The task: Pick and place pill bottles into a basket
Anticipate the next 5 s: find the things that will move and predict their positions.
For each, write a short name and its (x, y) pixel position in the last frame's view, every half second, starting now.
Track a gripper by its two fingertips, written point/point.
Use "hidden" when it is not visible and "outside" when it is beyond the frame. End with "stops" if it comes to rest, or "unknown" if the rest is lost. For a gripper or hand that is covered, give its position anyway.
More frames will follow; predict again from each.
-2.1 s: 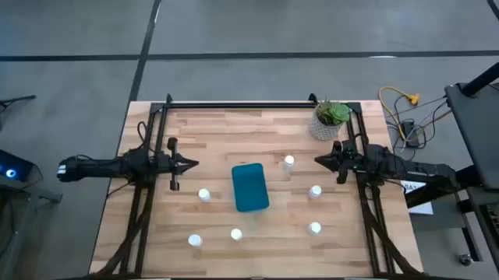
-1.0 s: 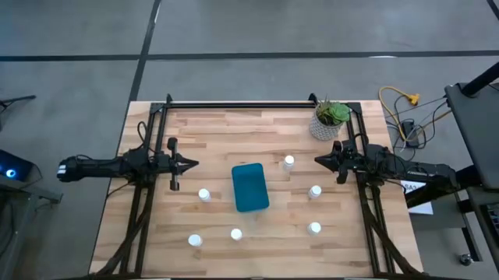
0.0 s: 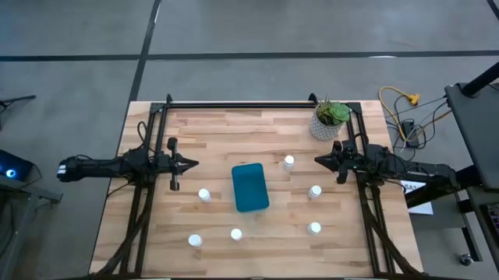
robot's left gripper: (199, 164)/(199, 164) (199, 164)/(199, 164) (199, 164)/(199, 164) (199, 164)/(199, 164) (199, 164)/(199, 164) (199, 164)/(199, 164) (198, 161)/(198, 161) (196, 157)/(196, 157) (196, 157)/(196, 157) (179, 152)/(179, 152) (199, 169)/(199, 169)
robot's right gripper: (314, 160)/(314, 160) (314, 160)/(314, 160) (314, 160)/(314, 160) (314, 160)/(314, 160) (314, 160)/(314, 160) (314, 159)/(314, 159) (315, 158)/(315, 158) (319, 144)/(319, 144) (325, 138)/(325, 138) (353, 139)/(353, 139) (356, 158)/(356, 158)

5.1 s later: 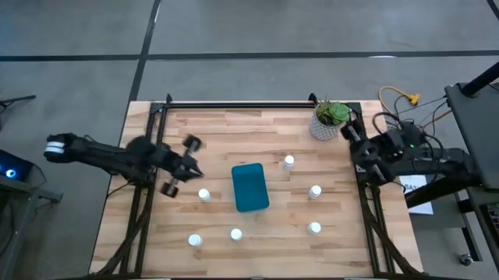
robot's right gripper: (348, 159)/(348, 159) (300, 166)/(300, 166) (296, 146)/(296, 146) (291, 148)/(291, 148) (296, 150)/(294, 145) (296, 158)/(293, 148) (292, 164)/(289, 153) (290, 164)/(286, 154) (288, 166)/(285, 156) stops

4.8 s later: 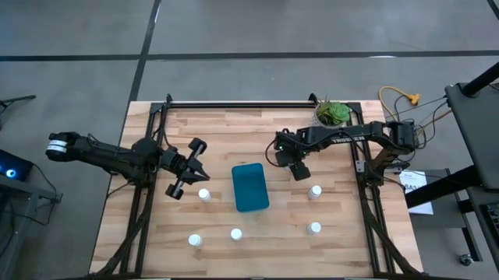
white pill bottle: (288, 163) (287, 161) (281, 156) (273, 167) (265, 169) (257, 170) stops
robot's right gripper: (289, 167)/(286, 158) (289, 163)/(287, 157) (283, 159)/(280, 152) (274, 169)/(271, 161) (266, 169)/(263, 161) (258, 173)/(255, 166) (255, 175)/(252, 169) (254, 173)/(251, 167) (255, 176)/(252, 170) stops

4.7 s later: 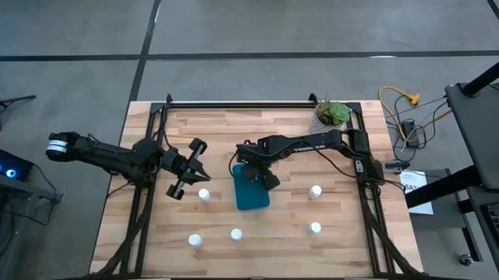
robot's right gripper: (257, 177)/(253, 170) (258, 178)/(252, 169) (255, 177)/(249, 167) (256, 183)/(250, 172) (272, 205)/(265, 195) (287, 211)/(279, 200) (294, 200)/(287, 188) (304, 197)/(298, 185) (313, 195)/(307, 183) (315, 195)/(311, 183) (319, 195)/(314, 183)

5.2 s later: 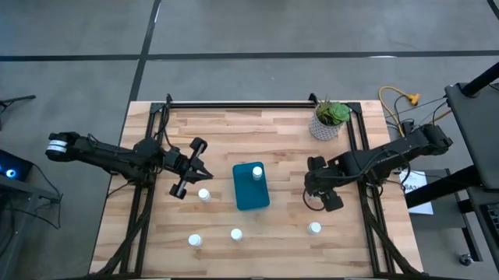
robot's right gripper: (316, 196)/(312, 184) (317, 197)/(313, 186) (315, 198)/(311, 187) (315, 198)/(311, 187) (315, 199)/(311, 188) (314, 197)/(312, 190) (309, 193)/(306, 186) (295, 181)/(293, 174) (281, 182)/(278, 175) (265, 190)/(260, 184) (260, 193)/(255, 187)

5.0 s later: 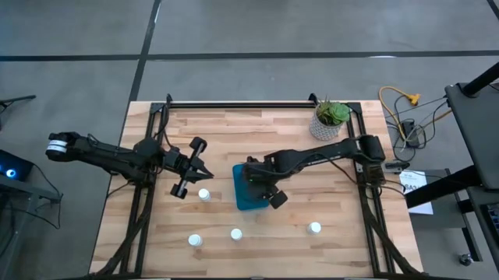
robot's right gripper: (260, 193)/(255, 187) (256, 186)/(252, 180) (257, 188)/(253, 183) (258, 187)/(254, 181) (258, 188)/(253, 181) (258, 188)/(253, 180) (258, 188)/(252, 180) (254, 187)/(249, 178) (258, 187)/(255, 177) (268, 190)/(267, 179) (275, 202)/(273, 191)

